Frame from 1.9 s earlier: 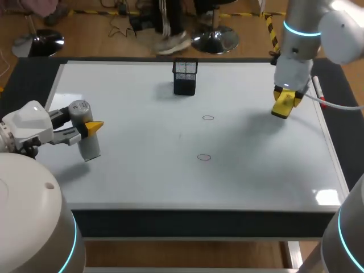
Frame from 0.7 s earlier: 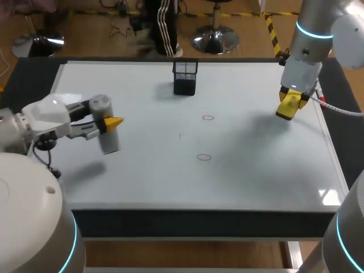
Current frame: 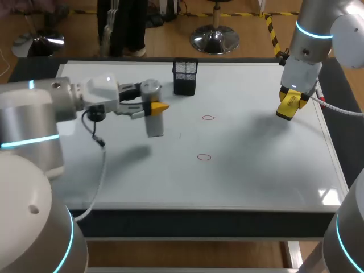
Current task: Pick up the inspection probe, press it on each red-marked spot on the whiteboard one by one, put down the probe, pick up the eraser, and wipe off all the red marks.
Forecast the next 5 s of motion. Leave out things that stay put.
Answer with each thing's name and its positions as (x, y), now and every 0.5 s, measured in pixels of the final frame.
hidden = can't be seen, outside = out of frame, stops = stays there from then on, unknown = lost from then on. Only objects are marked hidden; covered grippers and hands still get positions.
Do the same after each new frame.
gray inspection probe: (152, 109) (181, 91) (206, 88) (210, 90) (211, 93) (211, 94) (210, 93) (212, 80) (214, 46) (217, 21) (218, 18)
robot's left gripper: (159, 95) (189, 79) (214, 77) (219, 79) (219, 81) (218, 82) (218, 82) (220, 68) (223, 33) (226, 6) (227, 3)

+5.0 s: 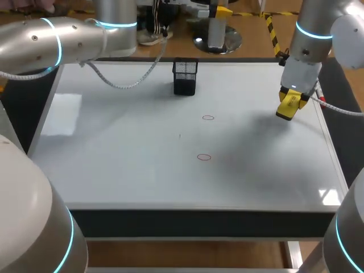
yellow whiteboard eraser: (289, 104) (289, 104) (283, 103) (260, 104) (227, 110) (206, 114) (201, 117) (206, 118) (214, 116) (224, 113) (209, 114)
robot's right gripper: (292, 103) (292, 103) (292, 103) (261, 100) (225, 107) (203, 111) (200, 113) (205, 116) (218, 114) (230, 112) (208, 110)

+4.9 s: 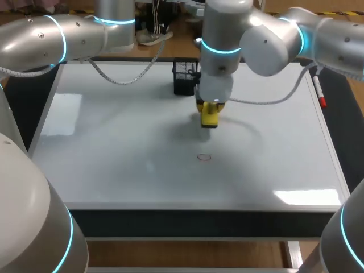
yellow whiteboard eraser: (210, 113) (203, 117) (206, 118) (217, 117) (217, 113) (211, 112) (207, 115) (221, 114) (241, 112) (263, 110) (284, 109)
robot's right gripper: (211, 109) (200, 114) (205, 115) (218, 114) (221, 109) (202, 112) (204, 112) (222, 111) (238, 110) (267, 105) (286, 107)

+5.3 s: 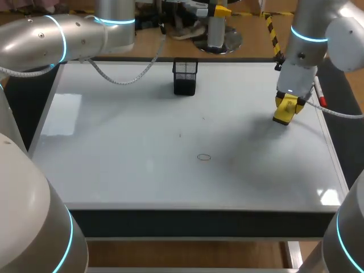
gray inspection probe: (217, 17) (217, 17) (221, 21) (226, 39) (222, 69) (217, 98) (213, 118) (211, 126) (209, 131) stops
robot's left gripper: (226, 3) (226, 3) (231, 7) (237, 25) (232, 58) (227, 88) (225, 107) (222, 116) (220, 120) stops

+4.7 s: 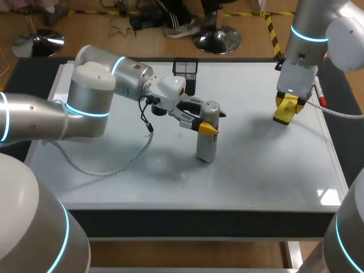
gray inspection probe: (208, 132) (208, 132) (199, 117) (182, 101) (160, 87) (140, 77) (128, 70) stops
yellow whiteboard eraser: (286, 109) (286, 109) (286, 109) (286, 109) (286, 109) (286, 109) (286, 109) (286, 109) (286, 110) (278, 120) (259, 136)
robot's left gripper: (218, 121) (219, 121) (212, 109) (193, 89) (167, 74) (145, 63) (133, 57) stops
robot's right gripper: (289, 108) (289, 108) (289, 108) (289, 108) (289, 108) (289, 108) (289, 108) (289, 108) (289, 108) (282, 115) (262, 136)

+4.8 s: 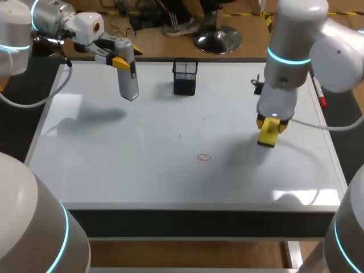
yellow whiteboard eraser: (270, 130) (243, 147) (218, 157) (200, 158) (197, 157) (203, 157) (218, 154) (222, 148) (211, 150) (195, 157) (204, 155)
robot's right gripper: (271, 128) (245, 147) (217, 155) (199, 154) (194, 154) (202, 154) (218, 151) (230, 147) (209, 145) (195, 153) (204, 152)

